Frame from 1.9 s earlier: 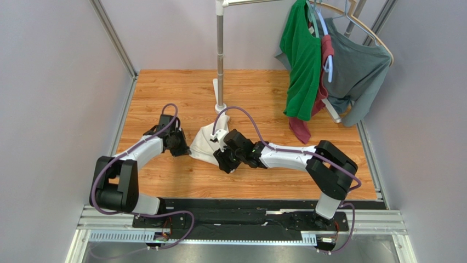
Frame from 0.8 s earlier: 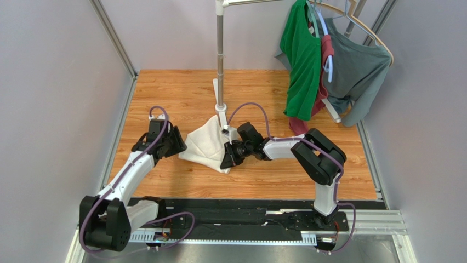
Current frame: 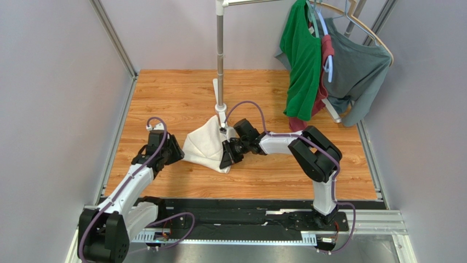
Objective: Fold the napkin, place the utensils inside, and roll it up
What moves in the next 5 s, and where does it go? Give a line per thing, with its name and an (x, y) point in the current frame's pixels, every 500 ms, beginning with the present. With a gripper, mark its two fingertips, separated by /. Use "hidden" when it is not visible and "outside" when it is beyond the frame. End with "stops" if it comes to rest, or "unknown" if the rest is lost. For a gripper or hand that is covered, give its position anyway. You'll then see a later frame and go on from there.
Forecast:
white cloth napkin: (209, 146) (210, 147) (211, 148) (212, 149) (212, 149) (212, 149) (211, 150) (210, 152) (210, 155) (211, 157) (212, 159)
robot's left gripper: (177, 156)/(183, 153) (182, 155)/(182, 155) (183, 158)/(183, 158) (183, 158)/(183, 158) (183, 158)/(183, 158) (183, 158)/(183, 158) (182, 157)/(183, 157) (166, 149)/(178, 143) (162, 161)/(173, 154) (169, 165)/(178, 159) (175, 164)/(183, 160)
robot's right gripper: (221, 168)/(221, 168) (220, 167)/(221, 167) (220, 162)/(228, 158) (200, 173)/(205, 163) (199, 172)/(204, 162) (200, 170)/(205, 159) (202, 166)/(206, 159) (203, 164)/(203, 163) (198, 179)/(198, 179) (200, 173)/(200, 173) (201, 170)/(201, 170)

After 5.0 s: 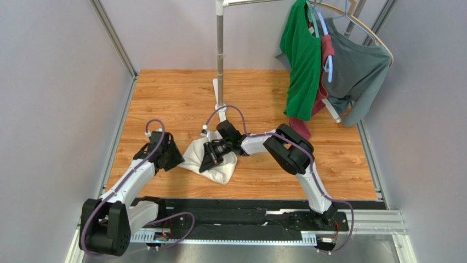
robot's right gripper: (201, 170)/(201, 170) (201, 170)/(201, 170) (201, 166)/(205, 165) (206, 172)/(213, 166) (211, 187)/(217, 178) (211, 186)/(217, 178) (215, 188)/(219, 183) (215, 187)/(215, 187) stops

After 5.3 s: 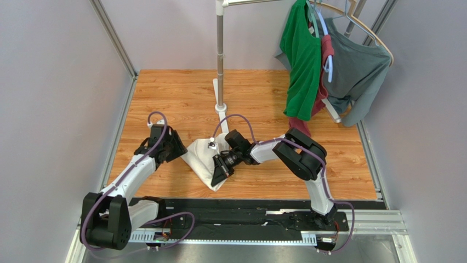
robot's right gripper: (212, 184)/(213, 184) (212, 184)/(213, 184) (213, 182)/(216, 181) (203, 175)/(210, 166) (204, 186)/(211, 174) (208, 178)/(210, 176) (206, 175)/(207, 174) (207, 173)/(207, 173) (207, 173)/(208, 172) (208, 174)/(211, 172) (211, 171)/(219, 164)

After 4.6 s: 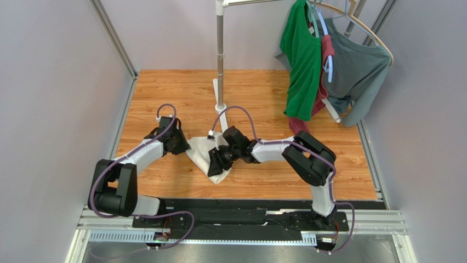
robot's right gripper: (208, 175)/(213, 172) (208, 170)/(216, 162) (204, 176)/(211, 166) (207, 176)/(213, 168) (207, 175)/(210, 172) (208, 173)/(210, 172) (211, 172)/(212, 171) (212, 171)/(213, 171) (213, 170)/(219, 166) (209, 166)/(218, 158) (202, 165)/(210, 156)

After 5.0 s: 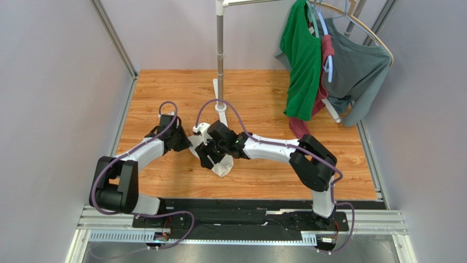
robot's left gripper: (190, 145)/(191, 145) (190, 145)/(191, 145) (189, 146)/(192, 144) (181, 141)/(190, 137) (184, 146)/(192, 142) (185, 149)/(193, 145) (187, 150)/(192, 147) (187, 149)/(191, 147) (187, 149)/(191, 147) (187, 149)/(191, 147) (183, 150)/(192, 146)
robot's right gripper: (202, 165)/(210, 156) (204, 167)/(211, 158) (205, 166)/(211, 159) (205, 164)/(208, 162) (207, 164)/(208, 163) (207, 164)/(208, 163) (207, 164)/(212, 162) (214, 160)/(223, 154) (201, 167)/(208, 155) (205, 171)/(212, 160) (206, 168)/(211, 161)

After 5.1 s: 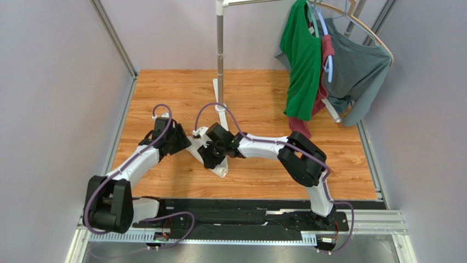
robot's right gripper: (206, 167)/(211, 161) (206, 165)/(209, 163) (205, 166)/(207, 165) (205, 162)/(211, 157) (197, 162)/(204, 153) (198, 166)/(205, 156) (200, 166)/(206, 157) (202, 168)/(208, 160) (204, 162)/(206, 160) stops

